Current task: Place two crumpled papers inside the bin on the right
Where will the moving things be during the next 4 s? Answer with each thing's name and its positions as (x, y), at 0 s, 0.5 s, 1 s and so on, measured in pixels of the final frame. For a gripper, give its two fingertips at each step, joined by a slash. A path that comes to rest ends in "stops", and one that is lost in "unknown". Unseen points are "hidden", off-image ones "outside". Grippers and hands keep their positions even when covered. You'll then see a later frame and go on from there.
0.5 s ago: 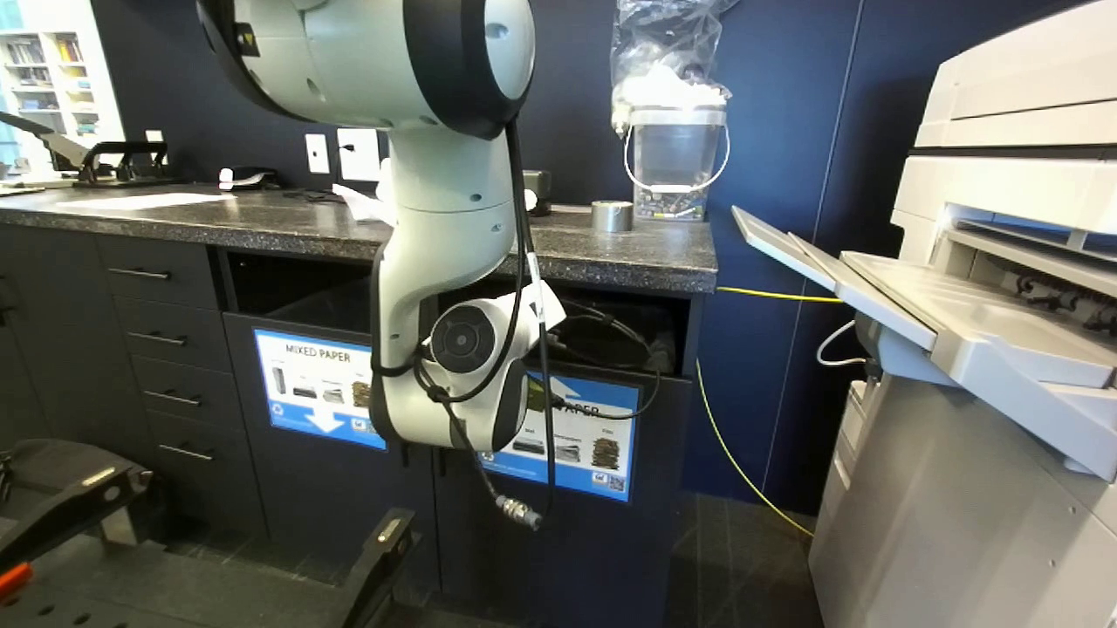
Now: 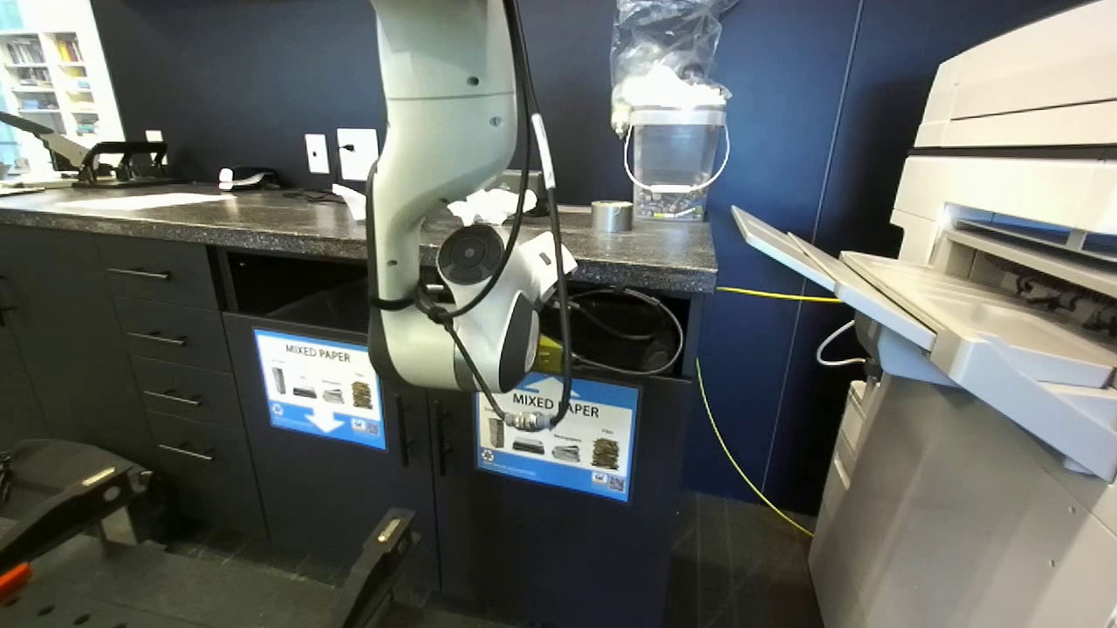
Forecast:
gripper: (563, 316)/(514, 311) (568, 320)/(518, 321) (575, 276)/(519, 291) (577, 171)/(508, 173) (580, 34)/(486, 16) outside (500, 8)/outside (489, 54)/(361, 48) (483, 73)/(358, 73)

